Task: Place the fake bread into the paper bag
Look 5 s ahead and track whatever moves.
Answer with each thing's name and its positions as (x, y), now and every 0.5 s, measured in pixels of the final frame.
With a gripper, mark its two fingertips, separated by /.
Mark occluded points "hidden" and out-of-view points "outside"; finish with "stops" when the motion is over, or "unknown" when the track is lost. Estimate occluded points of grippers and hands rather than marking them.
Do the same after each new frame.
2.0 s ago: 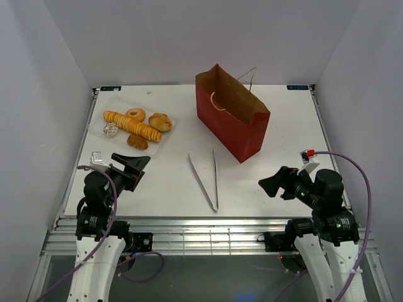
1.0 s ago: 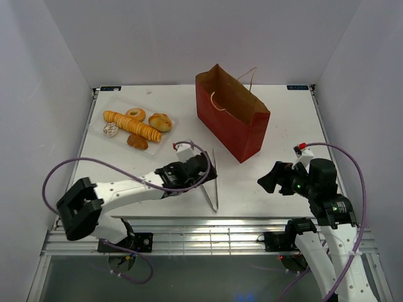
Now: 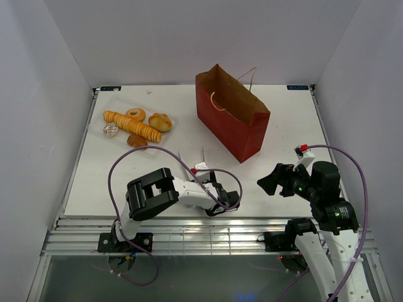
metal tongs: (197, 179) (193, 178) (189, 169) (179, 135) (158, 125) (136, 128) (131, 136) (122, 140) (119, 141) (120, 139) (121, 136)
robot's left gripper: (187, 188)/(204, 181) (185, 184)/(196, 180) (191, 175)/(196, 174) (175, 141)/(183, 137) (155, 135)/(163, 128) (131, 141)/(136, 132) (130, 145)/(133, 136) (121, 149)/(123, 139) (120, 150)/(122, 140) (120, 149)/(122, 139) (122, 145)/(123, 136)
robot's right gripper: (258, 180)/(275, 179) (258, 181)/(274, 180) (258, 180)/(275, 178) (265, 165)/(284, 167) (279, 114)/(304, 115) (261, 92)/(282, 89) (247, 104)/(264, 101) (244, 105)/(260, 101) (243, 105)/(259, 101) (244, 103)/(260, 99) (244, 103)/(261, 98)

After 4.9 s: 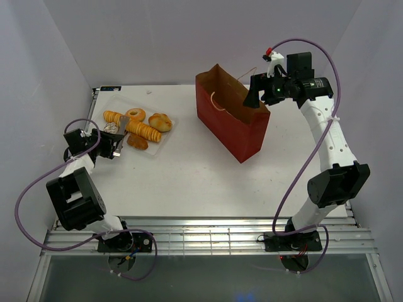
metal tongs: (121, 136) (122, 137) (120, 136) (119, 136) (119, 136) (122, 138) (124, 137) (125, 134) (125, 133) (122, 130) (118, 117)
long ridged baguette: (132, 126) (132, 125) (132, 124) (131, 122) (131, 122) (131, 123) (131, 123) (131, 123) (132, 122) (130, 121) (126, 103)
robot's left gripper: (121, 146)/(123, 136) (123, 143)/(123, 137) (121, 142)/(122, 136) (121, 140)/(122, 136) (121, 142)/(122, 136) (124, 146)/(125, 139) (126, 147)/(127, 139) (125, 143)/(127, 135) (126, 141)/(127, 135) (123, 136)/(124, 131) (118, 126)/(119, 122)

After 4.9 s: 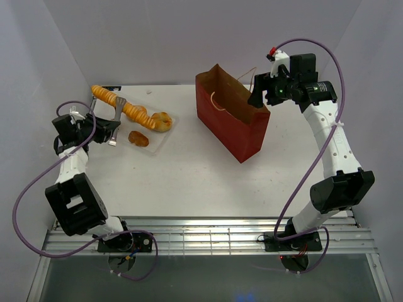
metal tongs: (117, 120) (122, 110) (159, 84) (206, 83) (216, 86) (215, 97) (214, 104) (213, 107) (211, 102) (188, 78) (152, 89)
long ridged baguette: (124, 107) (130, 93) (174, 62) (224, 62) (231, 66) (228, 77) (226, 85) (225, 89) (224, 98) (223, 103) (223, 104)
robot's left gripper: (118, 127)/(119, 123) (119, 121)/(120, 117) (158, 95)/(160, 92) (201, 88)/(203, 86) (211, 96)/(215, 95) (212, 105)/(217, 104) (208, 111)/(214, 110) (207, 114)/(214, 112) (207, 113)/(214, 112) (190, 83)/(198, 82) (140, 92)/(147, 88)
robot's right gripper: (249, 101)/(265, 97) (246, 99)/(260, 94) (247, 98)/(254, 95) (248, 101)/(248, 101) (249, 109)/(249, 109) stops

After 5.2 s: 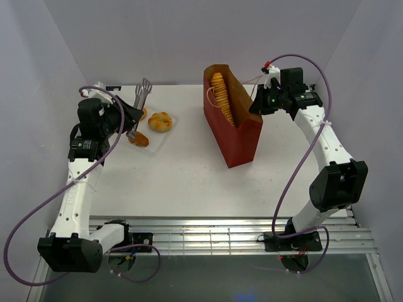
metal tongs: (139, 107) (145, 132) (148, 142) (148, 145) (148, 142) (149, 139) (149, 138) (143, 120) (166, 97) (197, 111) (200, 124)
round golden bun: (160, 122) (160, 122) (160, 122) (160, 122) (160, 122) (160, 121) (161, 120) (155, 95) (191, 60) (229, 78) (236, 106)
robot's left gripper: (136, 116)/(143, 111) (143, 144)/(147, 139) (147, 151)/(150, 144) (147, 153)/(150, 146) (147, 152)/(150, 143) (149, 147)/(151, 140) (150, 145)/(151, 140) (144, 128)/(145, 124) (162, 106)/(164, 103) (194, 120)/(195, 118) (196, 135)/(200, 132)
robot's right gripper: (250, 110)/(250, 110) (249, 114)/(251, 114) (247, 114)/(254, 114) (248, 112)/(257, 111) (249, 111)/(258, 110) (249, 108)/(258, 107) stops

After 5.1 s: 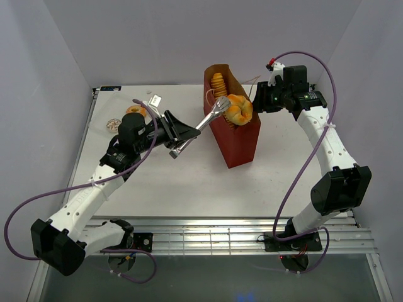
metal tongs: (201, 125) (201, 124) (181, 107) (143, 100) (130, 133) (128, 140) (127, 133) (127, 128) (126, 126) (127, 125) (124, 119)
round golden bun: (237, 109) (237, 129) hidden hidden hidden hidden hidden hidden hidden hidden hidden
golden ring bagel: (136, 113) (136, 113) (136, 113) hidden (136, 113) (136, 113) (136, 113) (136, 113) (136, 112) (136, 110) (134, 101)
robot's left gripper: (196, 135)/(200, 131) (197, 133)/(201, 130) (178, 114)/(184, 111) (133, 113)/(140, 108) (125, 141)/(129, 135) (127, 148)/(131, 141) (124, 139)/(127, 132) (127, 136)/(129, 128) (127, 133)/(128, 125) (128, 130)/(129, 126) (125, 124)/(126, 120)

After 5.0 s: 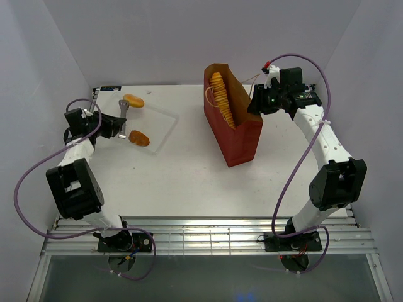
metal tongs: (123, 118) (124, 121) (123, 115) (139, 99) (176, 98) (201, 115) (202, 114) (182, 98) (134, 105) (124, 133) (120, 144)
golden ring bagel: (133, 101) (135, 104) (135, 91) (158, 67) (205, 65) (232, 88) (234, 130) hidden hidden hidden hidden
robot's left gripper: (125, 123)/(125, 120) (125, 126)/(126, 123) (124, 120)/(125, 117) (137, 102)/(138, 99) (186, 107)/(187, 105) (199, 123)/(201, 121) (198, 124)/(202, 120) (175, 102)/(178, 99) (122, 118)/(124, 113) (123, 144)/(125, 138) (122, 149)/(121, 143)

